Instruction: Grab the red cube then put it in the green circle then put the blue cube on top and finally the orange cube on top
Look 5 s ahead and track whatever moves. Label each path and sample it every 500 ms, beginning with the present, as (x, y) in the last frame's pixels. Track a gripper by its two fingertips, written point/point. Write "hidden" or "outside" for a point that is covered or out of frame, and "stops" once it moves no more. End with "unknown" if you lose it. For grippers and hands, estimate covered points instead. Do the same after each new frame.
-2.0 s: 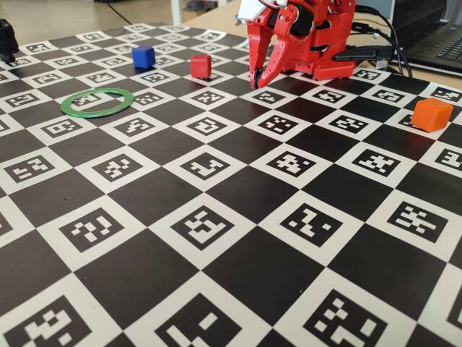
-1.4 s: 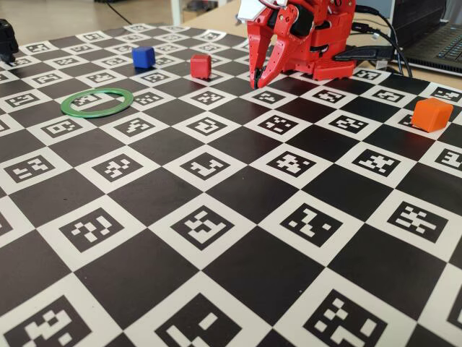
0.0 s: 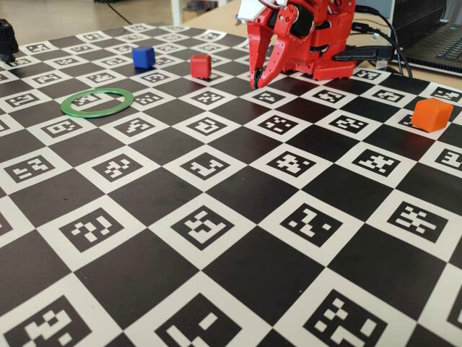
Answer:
red robot gripper: (260, 87)/(254, 88) (260, 87)/(254, 88) (260, 79)/(254, 80) (256, 37)/(254, 38) (240, 5)/(248, 6) (201, 5)/(232, 8) (171, 3)/(215, 8) (162, 16)/(211, 22) (168, 35)/(214, 40) (175, 55)/(217, 57) (181, 70)/(218, 72)

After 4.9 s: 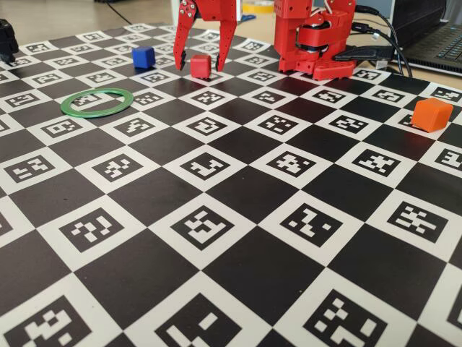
red cube: (201, 67) (200, 67) (199, 66) (196, 54) (173, 25) (138, 9) (105, 13) (98, 52) (97, 79) (98, 85) (99, 90)
red robot gripper: (180, 70)/(219, 72) (185, 71)/(214, 72) (186, 71)/(212, 72) (183, 60)/(210, 59) (159, 31)/(187, 30) (123, 14)/(149, 12) (89, 20)/(119, 18) (81, 62)/(112, 58) (81, 89)/(111, 84) (82, 94)/(112, 88) (83, 99)/(113, 93)

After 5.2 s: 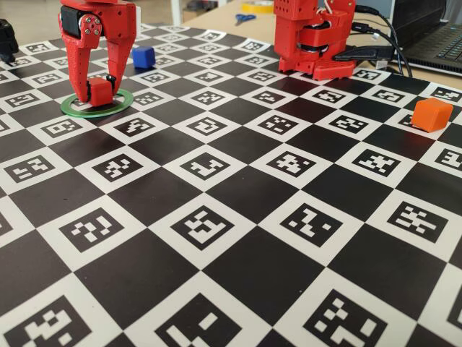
red robot gripper: (84, 101)/(113, 95) (78, 104)/(116, 97) (61, 102)/(114, 95) (57, 91)/(114, 86) (55, 67)/(115, 68) (51, 16)/(116, 27) outside outside outside (110, 15)/(155, 25) (121, 42)/(162, 50)

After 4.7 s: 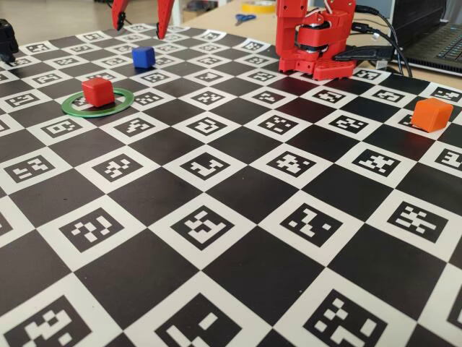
blue cube: (144, 57) (144, 57) (144, 57) (144, 57) (143, 57) (148, 55) (140, 37) (119, 10) hidden (97, 0) (98, 40)
red robot gripper: (118, 30)/(161, 39) (123, 50)/(163, 57) (122, 59)/(161, 65) (126, 61)/(157, 66) (132, 63)/(156, 67) (137, 61)/(161, 63) (128, 44)/(154, 45) (103, 17)/(134, 19) outside (76, 5)/(112, 0) (79, 53)/(113, 46)

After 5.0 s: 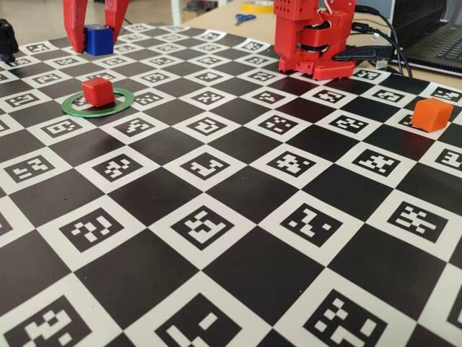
blue cube: (98, 40) (98, 53) (98, 64) (100, 69) stops
red robot gripper: (79, 53)/(113, 46) (79, 65)/(112, 58) (80, 76)/(112, 70) (83, 81)/(115, 74) (69, 81)/(114, 74) (39, 72)/(114, 74) (50, 27)/(125, 36) (56, 0)/(132, 14) outside outside (437, 21)/(382, 30)

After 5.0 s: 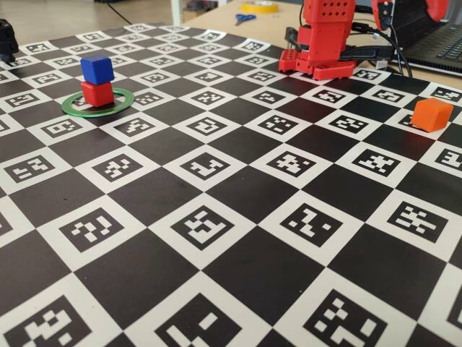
orange cube: (432, 115) (432, 115) (432, 115) (432, 115) (432, 115) (429, 110) (424, 103) (420, 95) (390, 43) hidden hidden
red robot gripper: (437, 21)/(382, 30) (450, 65)/(393, 61) (456, 102)/(400, 88) (455, 125)/(401, 104) (460, 129)/(405, 108) (456, 126)/(407, 106) (446, 118)/(407, 99) (437, 109)/(407, 92) (405, 55)/(381, 42) outside outside

